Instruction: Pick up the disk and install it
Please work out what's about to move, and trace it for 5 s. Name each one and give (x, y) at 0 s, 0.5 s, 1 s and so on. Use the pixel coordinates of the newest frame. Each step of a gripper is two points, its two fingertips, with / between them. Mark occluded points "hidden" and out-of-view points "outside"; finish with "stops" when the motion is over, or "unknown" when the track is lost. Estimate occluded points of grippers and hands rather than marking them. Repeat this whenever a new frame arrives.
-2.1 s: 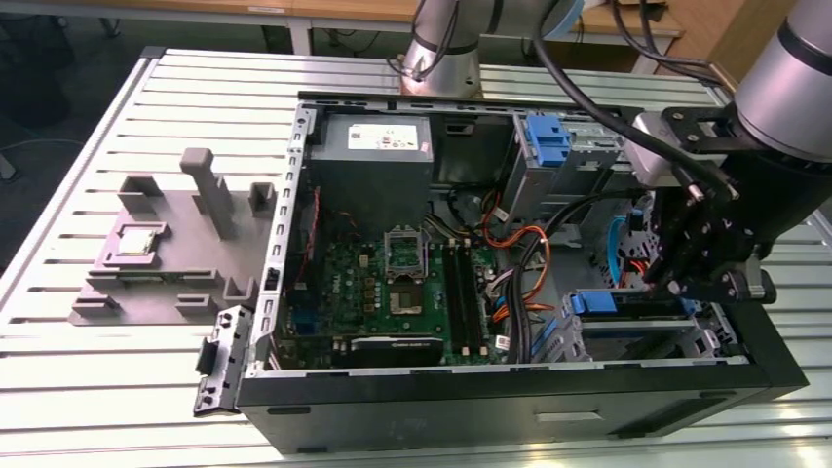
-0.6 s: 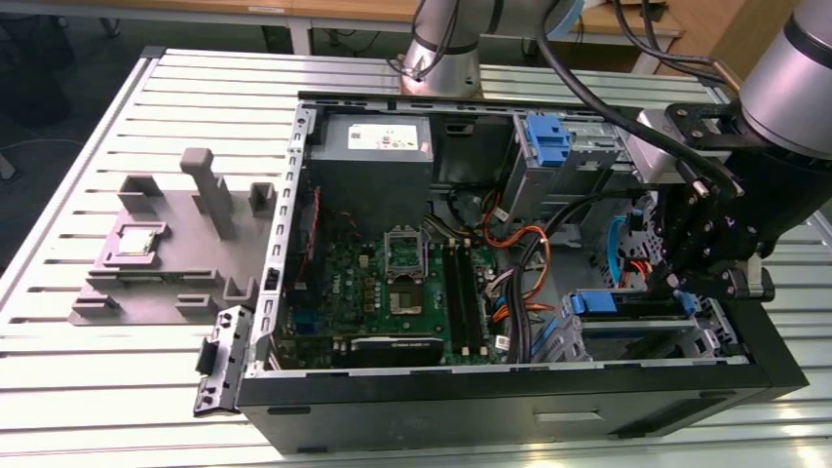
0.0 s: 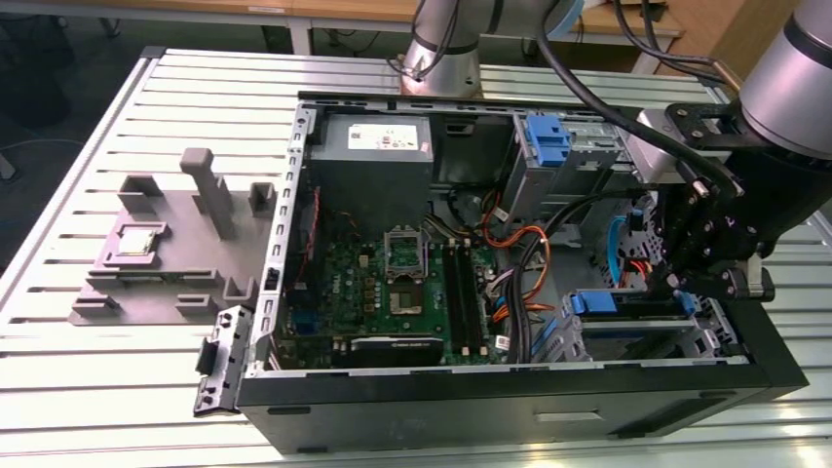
gripper: (658, 286)/(658, 287) (656, 287)/(656, 287) (649, 287)/(649, 287) (647, 286)/(648, 286) (650, 283)/(650, 283) (644, 282)/(644, 283) (644, 282)/(644, 282) (647, 277)/(647, 278) (646, 272)/(646, 272) (643, 266)/(644, 266) (644, 261)/(644, 261)

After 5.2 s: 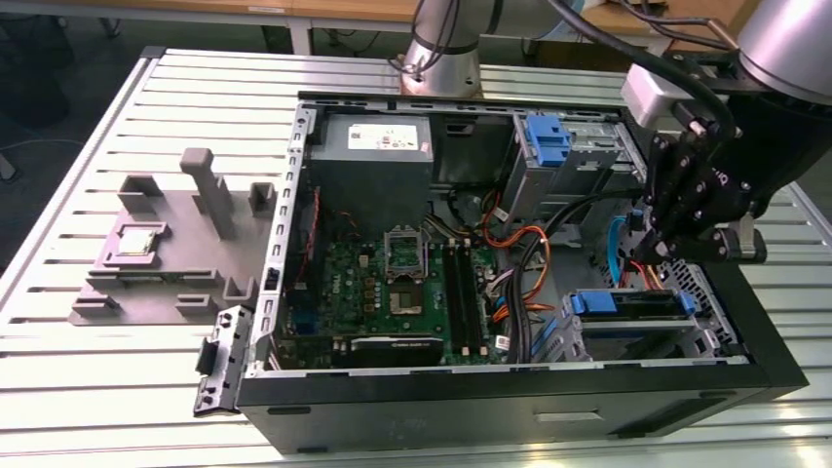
gripper: (645, 258)/(645, 259) (646, 251)/(646, 251) (644, 244)/(645, 244) (643, 237)/(643, 237) (639, 228)/(639, 228) (636, 219)/(636, 219) (638, 213)/(638, 213) (636, 208)/(636, 209) (636, 212)/(636, 212) (636, 213)/(636, 214) (632, 209)/(638, 220)

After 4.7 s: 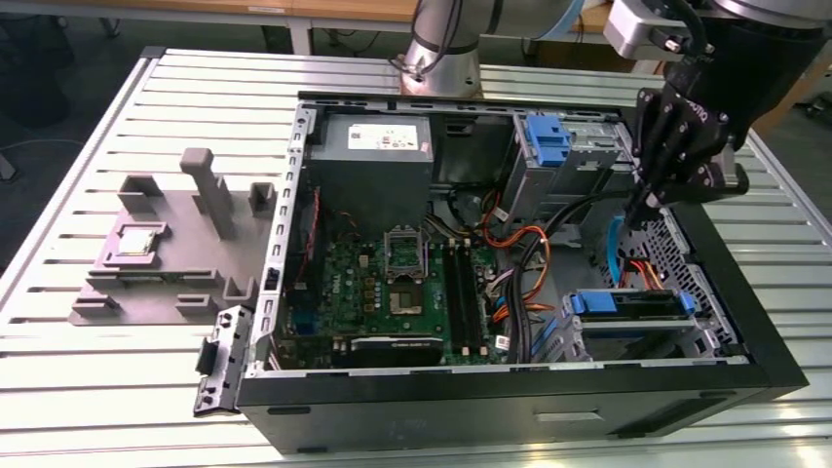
gripper: (635, 213)/(636, 215) (631, 207)/(639, 223) (632, 206)/(640, 222) (632, 205)/(640, 221) (632, 203)/(640, 219) (629, 201)/(637, 217) (626, 207)/(634, 222) (624, 213)/(631, 227) stops

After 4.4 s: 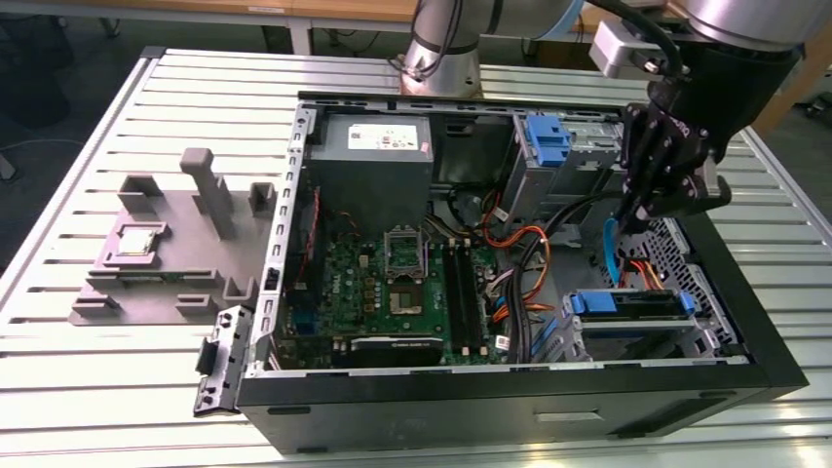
gripper: (624, 221)/(628, 229) (623, 222)/(627, 231) (620, 221)/(628, 235) (622, 226)/(626, 234) (626, 233)/(630, 241) (628, 238)/(632, 246) (629, 243)/(634, 251) (628, 245)/(636, 258) (630, 250)/(635, 257) stops

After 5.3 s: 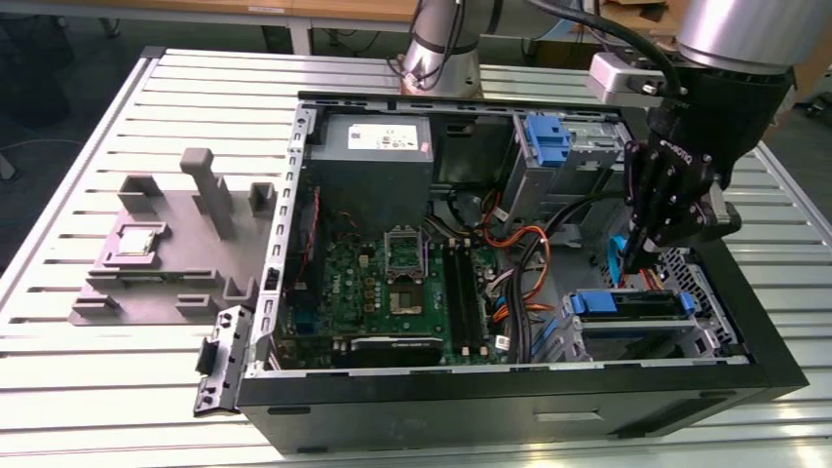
gripper: (634, 260)/(637, 264) (633, 263)/(636, 267) (632, 263)/(635, 267) (633, 264)/(636, 269) (636, 271)/(639, 276) (639, 279)/(642, 284) (641, 282)/(644, 287) (639, 279)/(642, 285) (639, 279)/(642, 285) (643, 286)/(645, 292) (643, 285)/(646, 291)

